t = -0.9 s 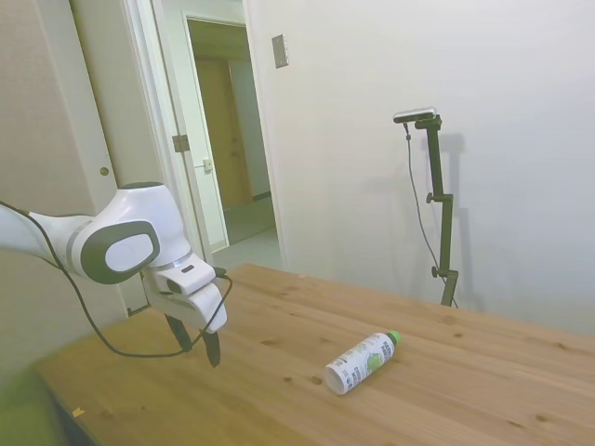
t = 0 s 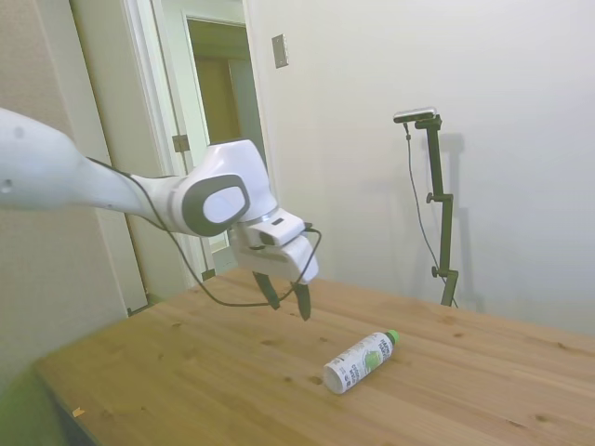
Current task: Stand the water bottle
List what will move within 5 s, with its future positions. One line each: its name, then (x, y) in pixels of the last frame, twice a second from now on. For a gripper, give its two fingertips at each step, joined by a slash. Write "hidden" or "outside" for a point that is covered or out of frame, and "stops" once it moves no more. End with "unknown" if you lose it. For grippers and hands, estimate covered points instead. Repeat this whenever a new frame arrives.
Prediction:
white bottle with green cap: (361, 361) (361, 361) (361, 361) (361, 361) (360, 361) (354, 359) (350, 357) (333, 322) (306, 295) (340, 286) (352, 291)
gripper: (304, 315)/(277, 306) (375, 317)/(346, 307) (399, 333)/(370, 322) (400, 345)/(372, 333) (401, 349)/(374, 337) (394, 350)/(377, 342) (385, 342)/(377, 338) (361, 290)/(354, 287) (330, 263)/(324, 260) (354, 251)/(349, 248) (361, 257)/(356, 255)

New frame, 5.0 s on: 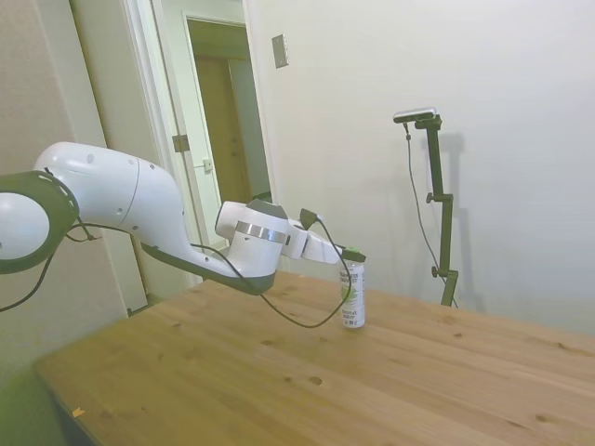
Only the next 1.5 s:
gripper: (361, 257)/(356, 255) (361, 260)/(356, 258) (359, 266)/(352, 261) (342, 253)/(329, 243)

